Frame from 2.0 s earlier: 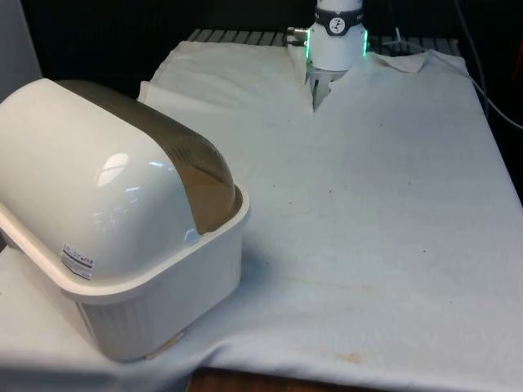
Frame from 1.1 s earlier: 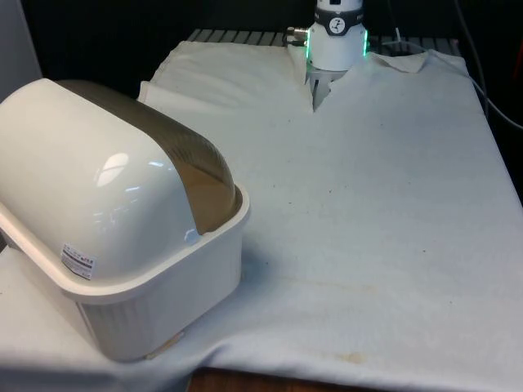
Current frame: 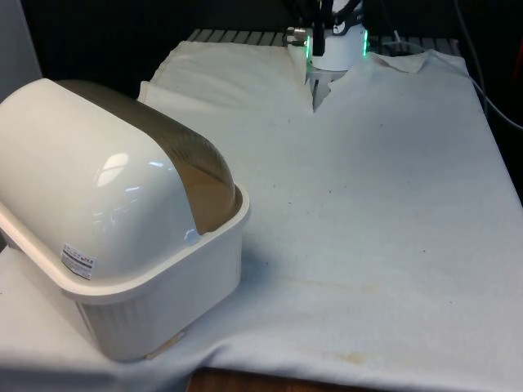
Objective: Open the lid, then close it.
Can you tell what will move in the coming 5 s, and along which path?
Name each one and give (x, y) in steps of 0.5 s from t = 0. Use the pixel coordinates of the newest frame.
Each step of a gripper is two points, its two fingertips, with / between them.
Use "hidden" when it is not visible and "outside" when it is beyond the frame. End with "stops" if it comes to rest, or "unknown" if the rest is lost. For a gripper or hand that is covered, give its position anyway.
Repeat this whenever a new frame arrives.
black robot gripper: (315, 55)/(321, 55) (293, 90)/(298, 90) (277, 111)/(283, 111) (260, 128)/(266, 129) (238, 135)/(245, 136) (216, 143)/(222, 145) (200, 145)/(207, 147) (194, 146)/(200, 148) (187, 149)/(193, 151) stops

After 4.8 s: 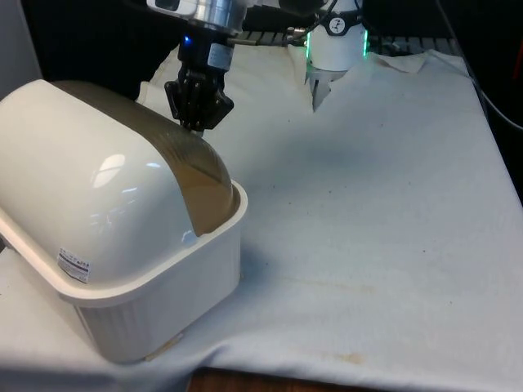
translucent brown lid: (147, 148) (150, 147) (143, 148) (137, 149) (137, 147) (139, 145) (135, 145) (128, 145) (121, 145) (116, 145) (115, 146)
black robot gripper: (185, 149)/(190, 151) (185, 147)/(190, 149) (177, 145)/(182, 147) (169, 140)/(174, 143) (163, 126)/(168, 129) (157, 111)/(161, 113) (145, 108)/(150, 111) (127, 102)/(132, 105) (108, 96)/(113, 99) (100, 75)/(105, 78) (89, 61)/(93, 63)

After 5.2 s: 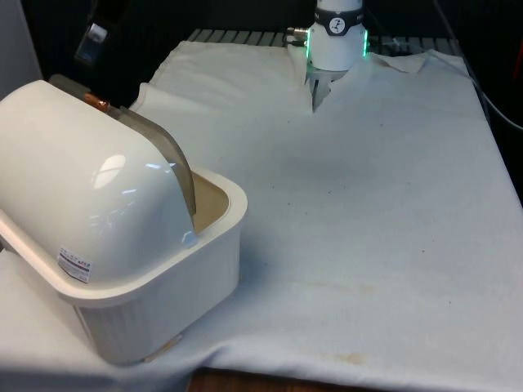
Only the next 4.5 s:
translucent brown lid: (114, 146) (114, 146) (114, 146) (114, 146) (126, 145) (134, 146) (142, 147) (148, 148) stops
black robot gripper: (82, 60)/(86, 62) (74, 63)/(78, 65) (76, 84)/(79, 87) (84, 97)/(87, 100) (105, 103)/(108, 106) (127, 107)/(129, 109) (148, 110)/(150, 113) (170, 109)/(172, 112) (197, 93)/(198, 96) (226, 80)/(227, 83)

